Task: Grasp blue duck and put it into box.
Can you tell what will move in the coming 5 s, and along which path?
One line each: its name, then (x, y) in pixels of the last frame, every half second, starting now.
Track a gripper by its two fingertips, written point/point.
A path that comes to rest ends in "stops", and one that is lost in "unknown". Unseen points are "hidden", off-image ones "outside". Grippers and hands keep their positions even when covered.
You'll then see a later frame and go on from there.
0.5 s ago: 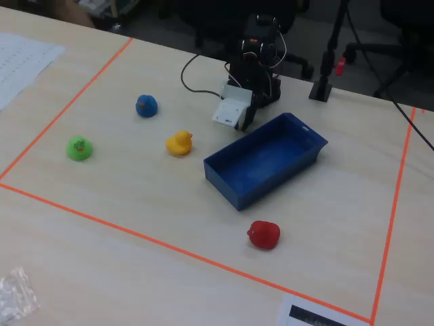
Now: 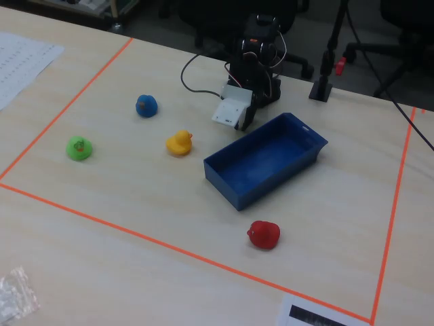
gripper: (238, 130)/(240, 131) (238, 130)/(240, 131) (238, 130)/(239, 131) (229, 131)/(230, 131) (138, 79)/(144, 89) (78, 33)/(75, 44) (116, 59)/(113, 73) (133, 72)/(131, 86) (133, 77)/(131, 91) (137, 85)/(136, 99) (140, 90)/(139, 103)

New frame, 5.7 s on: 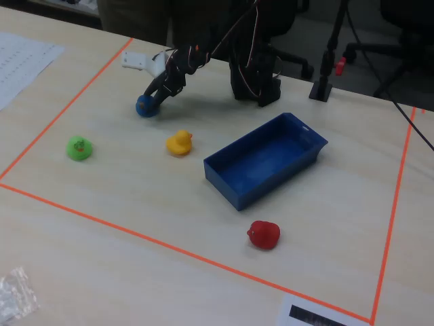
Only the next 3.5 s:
blue rubber duck: (146, 106) (146, 105) (137, 99) (196, 117) (243, 149) (253, 160) (257, 164) (260, 169)
gripper: (143, 99)/(142, 113) (142, 102)/(142, 110) (137, 101)/(137, 103) (185, 110)/(186, 111) (244, 157)/(246, 158) (219, 131)/(229, 136) (220, 129)/(220, 129) (228, 127)/(232, 129)

